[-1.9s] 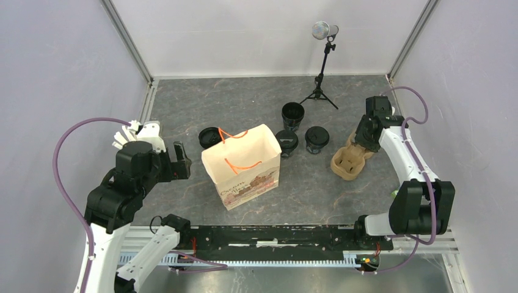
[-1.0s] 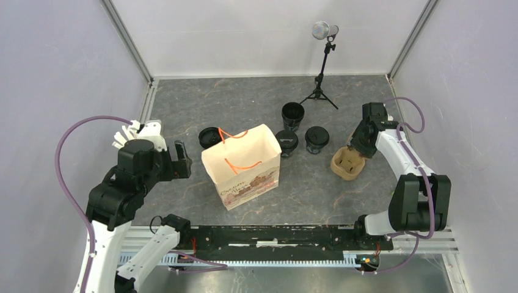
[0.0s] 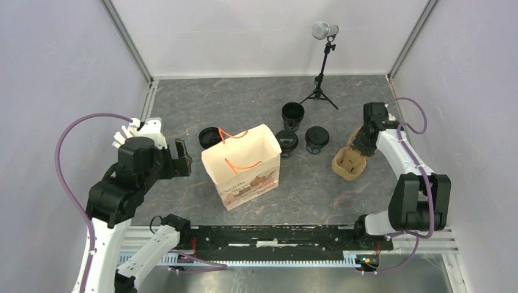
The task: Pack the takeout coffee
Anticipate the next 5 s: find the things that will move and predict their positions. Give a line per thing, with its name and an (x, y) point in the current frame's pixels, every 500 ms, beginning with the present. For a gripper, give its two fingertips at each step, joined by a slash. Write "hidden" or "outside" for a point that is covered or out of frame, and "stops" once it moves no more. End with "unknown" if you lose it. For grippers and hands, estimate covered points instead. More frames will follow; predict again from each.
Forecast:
brown pulp cup carrier: (355, 153) (358, 147) (365, 100) (289, 93) (256, 122) (241, 146) (237, 147) (241, 141) (243, 147) (241, 156) (239, 163)
robot's left gripper: (163, 160)/(190, 158) (164, 160)/(190, 159) (175, 160)/(195, 156) (196, 167)/(208, 163) (203, 165)/(209, 163) (206, 163)/(207, 163) (208, 163)/(210, 163) stops
robot's right gripper: (355, 149)/(362, 153) (360, 143)/(367, 147) (363, 99)/(371, 102) (290, 94)/(297, 89) (252, 132)/(256, 122) (243, 152)/(245, 140) (237, 157)/(239, 147) (242, 144)/(246, 133) (244, 153)/(247, 141) (241, 164)/(242, 152) (237, 167)/(238, 156)

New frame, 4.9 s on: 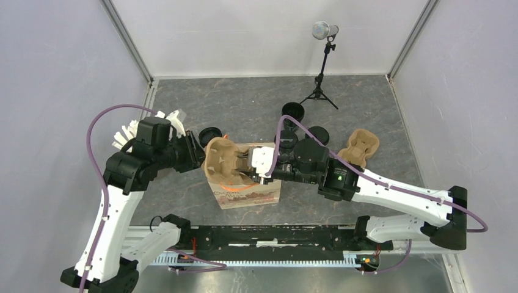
brown pulp cup carrier: (239, 163) (241, 159) (242, 157) (240, 156) (241, 155) (242, 153) (243, 154) (244, 153) (245, 154) (246, 161) (244, 166)
robot's left gripper: (207, 162)/(212, 160) (207, 164)/(214, 161) (206, 162)/(214, 159) (208, 164)/(211, 163) (206, 160)/(214, 157) (212, 164)/(221, 160) (221, 165)/(225, 161) (223, 163)/(223, 163) (222, 169)/(222, 169) (223, 171)/(223, 171) (221, 174)/(225, 172)
robot's right gripper: (236, 168)/(238, 157) (240, 163)/(243, 152) (244, 161)/(247, 151) (243, 163)/(246, 153) (245, 159)/(248, 148) (245, 158)/(249, 148) (246, 159)/(250, 149) (245, 159)/(249, 149) (248, 158)/(252, 149) (251, 164)/(254, 154) (244, 172)/(245, 161)

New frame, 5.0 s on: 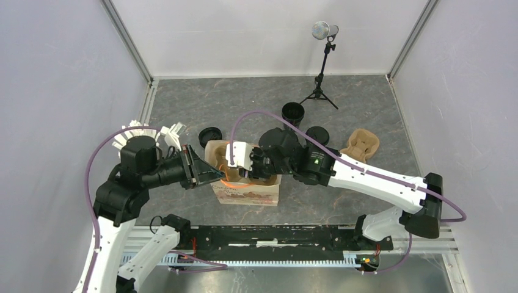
paper bag with orange handles: (244, 173) (244, 174) (244, 174) (246, 175) (248, 176) (250, 178) stops
brown pulp cup carrier: (244, 166) (244, 169) (244, 171) (246, 173) (248, 174) (250, 177) (252, 181) (251, 183) (251, 186) stops
robot's left gripper: (222, 174)/(225, 173) (202, 162)/(209, 159) (203, 159)/(210, 156) (212, 157)/(212, 157) (214, 159)/(214, 159) (215, 159)/(215, 159) (218, 164)/(218, 164) (219, 167)/(219, 167) (218, 166)/(218, 166) (214, 165)/(214, 165) (207, 147)/(219, 144)
robot's right gripper: (244, 171)/(245, 161) (244, 173)/(245, 163) (245, 175)/(245, 165) (246, 177)/(246, 168) (247, 178)/(247, 168) (251, 178)/(251, 168) (253, 183)/(253, 173) (253, 191)/(254, 173) (247, 184)/(249, 166) (250, 150)/(261, 130) (261, 146)/(276, 127)

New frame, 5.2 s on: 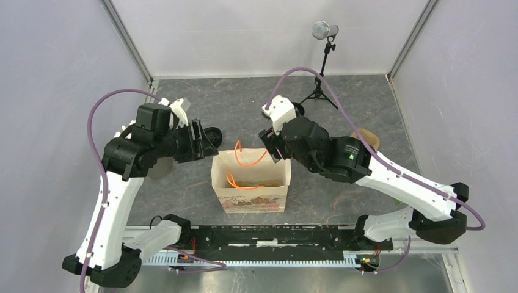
paper bag with orange handles: (251, 180) (251, 180) (252, 170) (249, 170) stops
robot's left gripper: (204, 155)/(217, 152) (211, 170)/(219, 167) (218, 155)/(221, 154) (200, 138)/(213, 136) (220, 102)/(239, 101) (274, 112)/(293, 118) (288, 121)/(305, 131) (281, 128)/(296, 142) stops
robot's right gripper: (267, 142)/(285, 128) (286, 146)/(303, 139) (274, 139)/(290, 132) (285, 145)/(301, 138) (294, 152)/(320, 143) (326, 152)/(353, 146) (334, 156)/(361, 152) (333, 157)/(361, 153) (338, 158)/(365, 155) stops

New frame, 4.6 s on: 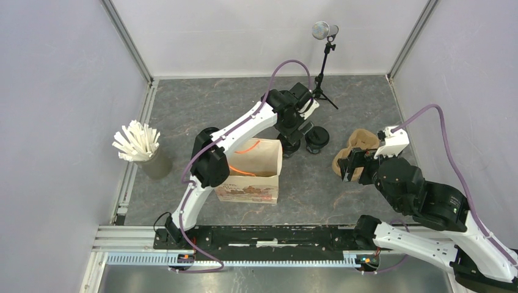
robot's left gripper: (279, 128)/(293, 142) (280, 127)/(294, 141) (280, 128)/(295, 142) (284, 126)/(298, 140) (283, 129)/(297, 144) (282, 131)/(296, 146) (282, 133)/(295, 149) (282, 134)/(295, 149) (285, 139)/(297, 153) (291, 153)/(302, 169) (297, 147)/(310, 162)

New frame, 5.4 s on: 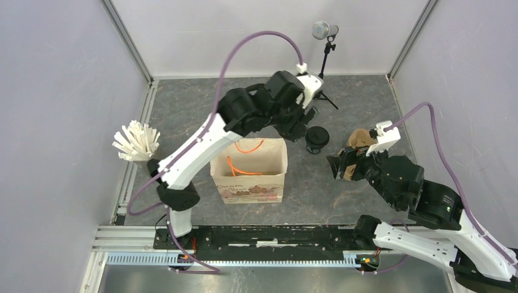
paper bag with orange handles: (248, 171) (248, 171) (248, 171) (249, 171) (251, 172) (253, 175) (253, 176) (253, 176) (251, 169) (255, 166) (260, 166)
brown pulp cup carrier: (249, 181) (249, 181) (249, 181) (250, 181) (251, 182) (253, 184) (253, 184) (253, 184) (253, 175) (255, 169) (259, 165)
black lidded coffee cup: (295, 129) (242, 110) (223, 131) (214, 150) (223, 161) (227, 163) (227, 164) (228, 164) (234, 156) (242, 159) (250, 165)
robot's left gripper: (283, 114)/(302, 130) (209, 104)/(235, 115) (172, 134)/(197, 144) (196, 144)/(217, 159) (210, 152)/(228, 170) (212, 150)/(229, 169) (213, 153)/(229, 172) (213, 153)/(229, 172) (217, 148)/(232, 168) (227, 140)/(242, 161) (234, 150)/(247, 172)
robot's right gripper: (326, 155)/(353, 148) (278, 149)/(299, 130) (258, 155)/(267, 127) (251, 145)/(260, 121) (253, 141)/(264, 125) (269, 144)/(287, 128) (272, 141)/(287, 133) (273, 145)/(284, 140) (277, 140)/(277, 140) (283, 135)/(283, 135) (287, 137)/(287, 137)

